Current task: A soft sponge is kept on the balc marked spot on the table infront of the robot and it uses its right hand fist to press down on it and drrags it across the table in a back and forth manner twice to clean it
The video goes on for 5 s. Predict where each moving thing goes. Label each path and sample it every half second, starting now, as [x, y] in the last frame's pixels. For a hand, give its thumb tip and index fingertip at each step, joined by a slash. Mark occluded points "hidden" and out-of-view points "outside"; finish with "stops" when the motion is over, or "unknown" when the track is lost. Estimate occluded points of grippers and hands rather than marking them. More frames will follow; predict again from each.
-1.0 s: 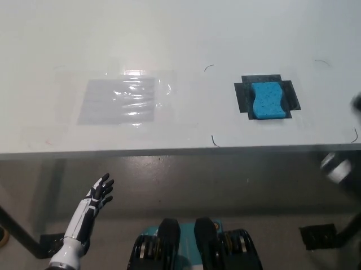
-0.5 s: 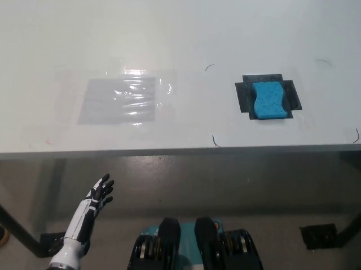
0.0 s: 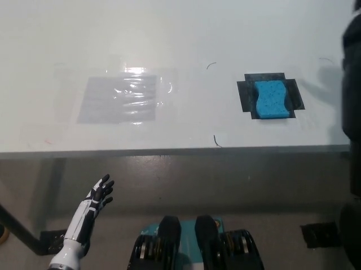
blue sponge: [271, 100] [271, 100] [272, 100] [268, 101] [258, 102] [210, 112] [186, 120] [236, 109] hidden [359, 109] [305, 105]
left hand: [100, 187]/[108, 175] [100, 188]/[108, 176] [104, 198]/[112, 184] [104, 203]/[112, 188] [102, 203]/[111, 188] [101, 203]/[109, 188] [100, 202]/[108, 188] [98, 202]/[107, 187] [96, 202]/[104, 186] stops
right hand: outside [250, 12]/[286, 8] [231, 64]/[259, 63] [221, 86]/[247, 86] [213, 86]/[241, 86] [165, 97]/[195, 97] [139, 106]/[169, 104] [213, 90]/[239, 91] [312, 86]/[331, 87] [336, 83]/[360, 85] [278, 83]/[302, 84]

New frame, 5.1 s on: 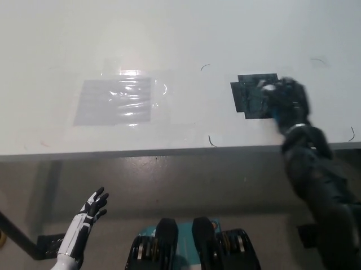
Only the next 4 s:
blue sponge: [288, 103] [250, 105] [258, 105] [264, 103] stops
left hand: [95, 202]/[103, 188] [95, 202]/[103, 188] [95, 202]/[102, 188] [95, 203]/[102, 188] [95, 204]/[103, 190] [95, 204]/[103, 190] [94, 203]/[102, 189] [91, 196]/[99, 182] [91, 192]/[99, 177]
right hand: [260, 83]/[282, 84] [211, 82]/[241, 83] [219, 82]/[249, 82] [225, 69]/[236, 63] [238, 30]/[259, 17] [257, 40]/[280, 11] [276, 149]/[298, 107] [256, 232]/[275, 196] [246, 226]/[264, 192]

